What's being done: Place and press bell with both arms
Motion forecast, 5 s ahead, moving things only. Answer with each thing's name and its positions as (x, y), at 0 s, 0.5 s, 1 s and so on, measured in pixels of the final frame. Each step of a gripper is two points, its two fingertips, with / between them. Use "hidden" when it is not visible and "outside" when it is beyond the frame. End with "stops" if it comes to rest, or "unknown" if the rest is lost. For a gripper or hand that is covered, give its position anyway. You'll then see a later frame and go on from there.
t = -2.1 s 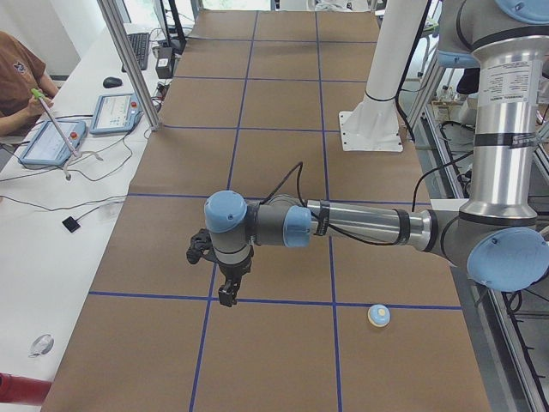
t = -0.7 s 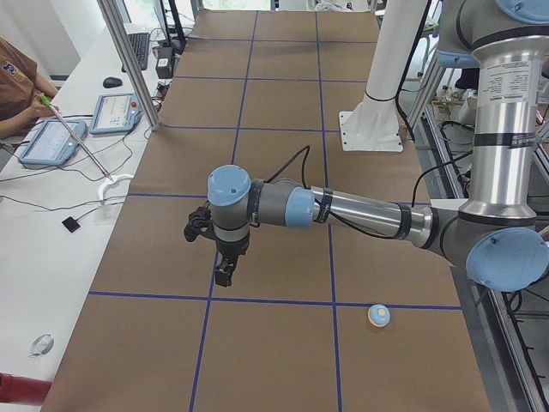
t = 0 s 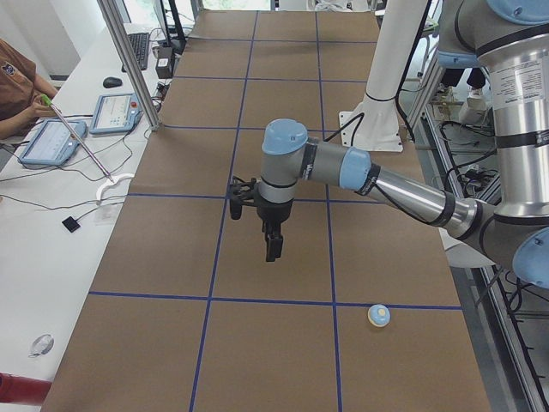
robot's left gripper: (271, 260)/(267, 233) (306, 242)/(290, 221) (328, 245)/(303, 234) (360, 261)/(330, 261) (370, 272)/(341, 279) (378, 279)/(351, 287) (385, 289)/(359, 297) (388, 299)/(361, 308) (390, 304)/(364, 313) (393, 307)/(367, 316) (397, 308)/(371, 317)

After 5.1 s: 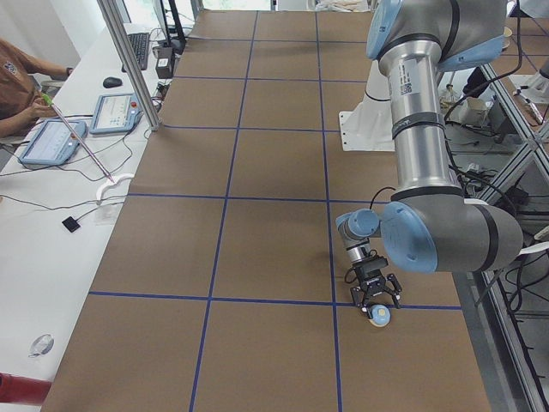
blue and white call bell: (379, 316) (383, 317) (386, 317) (392, 319) (399, 322) (352, 303) (304, 285) (262, 244) (224, 199) (225, 173) (226, 147)
robot's left gripper: (397, 309)/(372, 318) (399, 314)/(373, 323) (398, 319)/(380, 325) (404, 326)/(386, 332) (415, 327)/(394, 334) (385, 319)/(364, 323) (317, 295)/(298, 295) (261, 262)/(246, 259) (224, 207)/(213, 201) (217, 162)/(213, 153) (220, 148)/(220, 139)

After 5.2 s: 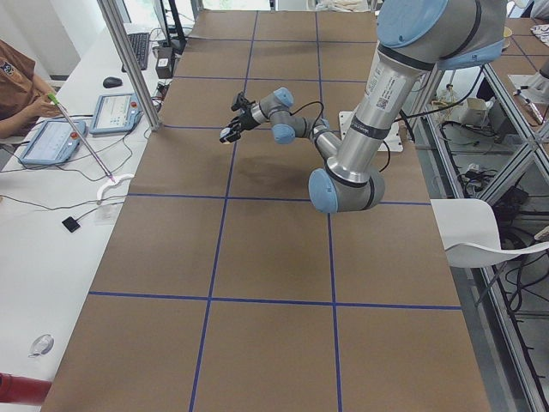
blue and white call bell: (226, 136) (236, 124) (245, 112) (250, 111) (252, 114) (254, 117) stops
robot's left gripper: (221, 141)/(223, 132) (231, 122)/(235, 113) (241, 114)/(246, 106) (244, 116)/(249, 108) (244, 118)/(250, 111) (245, 117)/(251, 108) (245, 107)/(253, 95) (231, 106)/(239, 93) (212, 120)/(220, 106) (199, 145)/(208, 130) (187, 181)/(200, 166)
robot's right gripper: (273, 10)/(273, 4) (273, 10)/(273, 4) (273, 10)/(273, 4) (273, 11)/(273, 5) (273, 11)/(273, 5) (273, 11)/(273, 5) (270, 9)/(270, 4) (266, 7)/(266, 2) (254, 16)/(255, 11) (244, 42)/(247, 34) (247, 67)/(250, 58)

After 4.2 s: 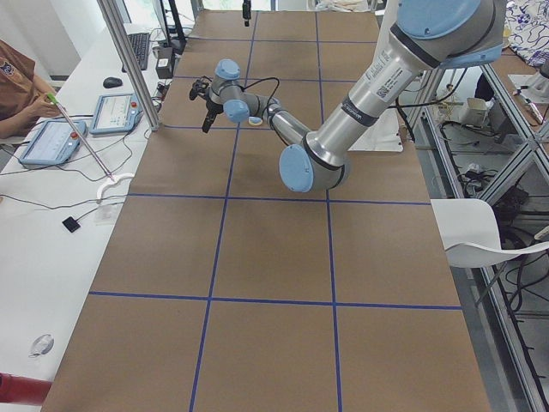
robot's left gripper: (206, 132)/(213, 117) (193, 160)/(203, 145) (183, 198)/(198, 182) (178, 212)/(195, 196) (178, 215)/(196, 199) (179, 216)/(196, 200) (179, 216)/(196, 200) (179, 215)/(196, 200) (179, 214)/(196, 198) (179, 213)/(196, 197) (179, 218)/(196, 200)
robot's right gripper: (248, 28)/(250, 22) (245, 54)/(248, 46) (248, 77)/(251, 69) (250, 95)/(250, 94) (252, 107)/(252, 107) (249, 110)/(249, 110) (249, 111)/(249, 111) (251, 112)/(251, 112) (251, 114)/(251, 114) (245, 107)/(245, 107) (241, 88)/(244, 82)

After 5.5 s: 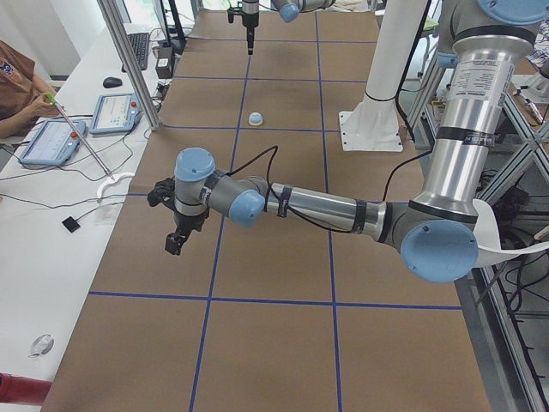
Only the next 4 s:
green-handled reacher stick: (87, 145) (87, 144) (87, 143) (84, 142) (80, 141) (76, 139) (72, 138) (76, 144) (79, 148)
robot's left gripper: (177, 251)/(197, 230) (189, 283)/(207, 258) (201, 303)/(218, 277) (215, 304)/(230, 276) (223, 308)/(237, 280) (231, 307)/(244, 278) (234, 308)/(247, 278) stops
robot's right gripper: (250, 57)/(250, 47) (257, 41)/(257, 32) (262, 26)/(262, 17) (271, 14)/(271, 6) (279, 9)/(280, 3) stops

